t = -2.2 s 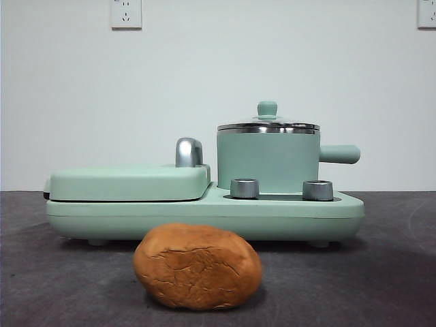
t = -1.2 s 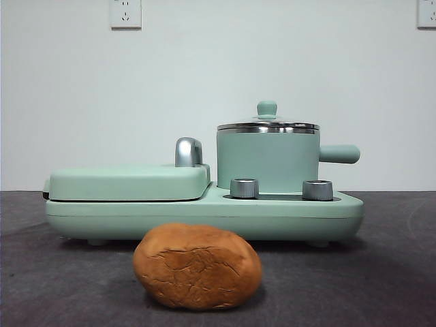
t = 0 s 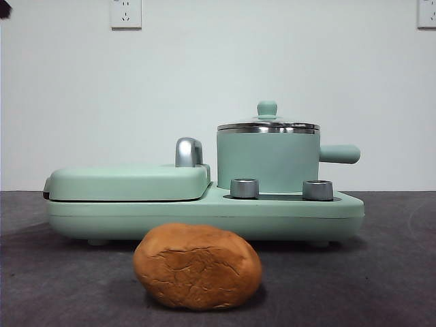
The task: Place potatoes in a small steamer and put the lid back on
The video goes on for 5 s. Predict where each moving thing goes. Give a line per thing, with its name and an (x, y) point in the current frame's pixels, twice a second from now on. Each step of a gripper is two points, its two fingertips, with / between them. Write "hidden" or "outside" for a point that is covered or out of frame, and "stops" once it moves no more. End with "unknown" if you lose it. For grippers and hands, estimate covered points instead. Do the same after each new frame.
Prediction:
glass lid with green knob: (268, 120) (268, 120) (268, 120) (268, 120) (268, 120) (268, 120) (268, 120) (268, 120) (271, 109) (267, 77) (242, 46)
left gripper: (8, 15)/(10, 9) (44, 9)/(47, 5) (123, 23)/(145, 12) (199, 57)/(222, 48) (245, 78)/(268, 72) (262, 102)/(285, 97) (268, 112)/(283, 108) (274, 114)/(281, 112) (276, 101)/(282, 99) (271, 64)/(278, 61) (246, 30)/(253, 27)
right gripper: outside (433, 19)/(435, 25) (432, 18)/(435, 24) (431, 16)/(435, 22) (429, 10)/(435, 16) stops

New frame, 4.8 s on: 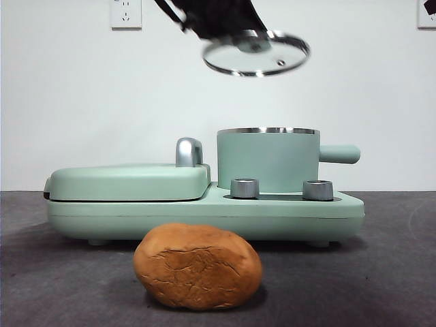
glass lid with green knob: (256, 52) (216, 37) (147, 22) (71, 27) (37, 24) (35, 23) (35, 22) (36, 21) (38, 17) stops
brown potato: (198, 266) (198, 266) (198, 266) (198, 266) (198, 266) (198, 266) (196, 269) (251, 104) (277, 83) (261, 97) (264, 127)
left gripper: (260, 36)/(267, 33) (221, 20)/(228, 16) (152, 0)/(160, 0) (69, 1)/(79, 0) (33, 0)/(43, 0) (31, 0)/(40, 0) (31, 0)/(40, 0) (32, 0)/(42, 0) outside outside outside
right gripper: (426, 9)/(435, 14) (427, 13)/(435, 19) (406, 31)/(420, 36) (326, 104)/(339, 104) (254, 212)/(276, 203) (213, 256)/(240, 245) (210, 278)/(235, 262) (256, 98)/(298, 94) (274, 76)/(309, 76) (259, 93)/(287, 91) (261, 125)/(287, 122)

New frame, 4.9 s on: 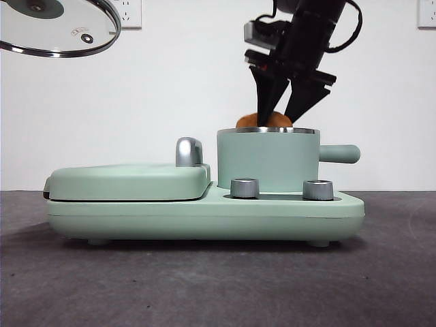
glass lid with green knob: (38, 17) (39, 17) (39, 16) (41, 15) (64, 16) (130, 23) (194, 39) (242, 62) (263, 88) (266, 102) (267, 113)
left gripper: outside outside outside outside outside (153, 3)/(161, 0) (198, 19)/(206, 15) (247, 46)/(254, 42) (269, 75)/(275, 72) (273, 91)/(279, 87) (273, 104)/(279, 101)
right gripper: (262, 126)/(287, 123) (259, 118)/(286, 118) (284, 71)/(313, 76) (330, 1)/(358, 9) outside outside outside outside outside outside outside

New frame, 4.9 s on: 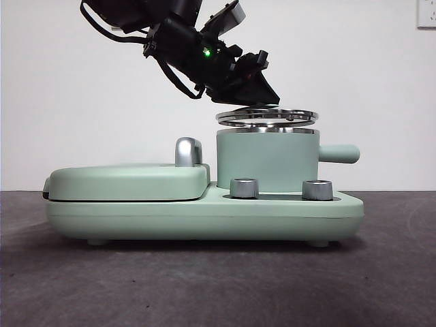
left gripper: (273, 104)/(279, 101) (273, 109)/(279, 106) (274, 113)/(280, 111) (274, 114)/(280, 112) (263, 113)/(278, 110) (231, 84)/(251, 76) (161, 34)/(179, 20) (51, 22)/(71, 7) outside outside outside

